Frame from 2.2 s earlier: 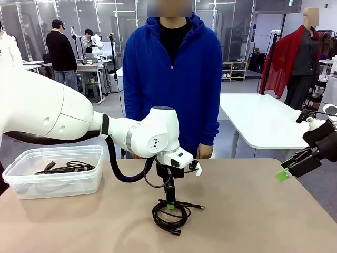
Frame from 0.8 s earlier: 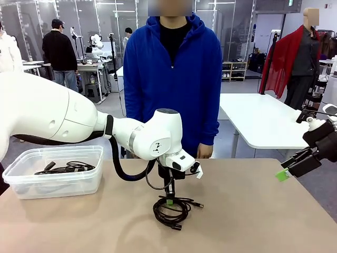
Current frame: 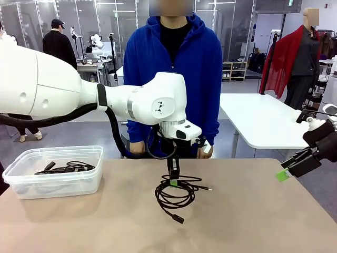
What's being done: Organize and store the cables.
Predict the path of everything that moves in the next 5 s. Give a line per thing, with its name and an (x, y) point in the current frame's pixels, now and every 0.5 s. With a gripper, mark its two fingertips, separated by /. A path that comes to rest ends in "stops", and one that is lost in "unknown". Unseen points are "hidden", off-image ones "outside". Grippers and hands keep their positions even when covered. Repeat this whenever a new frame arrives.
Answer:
coiled black cable: (177, 196) (176, 193) (175, 191) (173, 188) (146, 181) (116, 174) (95, 172) (79, 171) (69, 171) (67, 170) (57, 168)
robot's left gripper: (175, 186)/(174, 183) (173, 181)/(172, 179) (173, 181)/(172, 179) (171, 178)/(170, 175) (148, 167)/(149, 165) (115, 162)/(116, 160) (85, 163)/(87, 160) (72, 161)/(74, 159) (72, 160)/(74, 158) (72, 160)/(73, 158) (60, 157)/(61, 155)

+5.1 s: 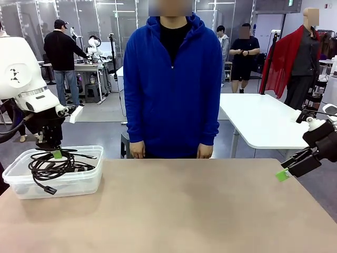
coiled black cable: (55, 168) (50, 164) (48, 161) (57, 164) (62, 168) stops
robot's left gripper: (58, 157)/(59, 155) (53, 155)/(54, 153) (50, 151)/(51, 149) (59, 157)/(60, 155) (65, 165)/(66, 163) (66, 168)/(69, 160) (65, 169)/(69, 156) stops

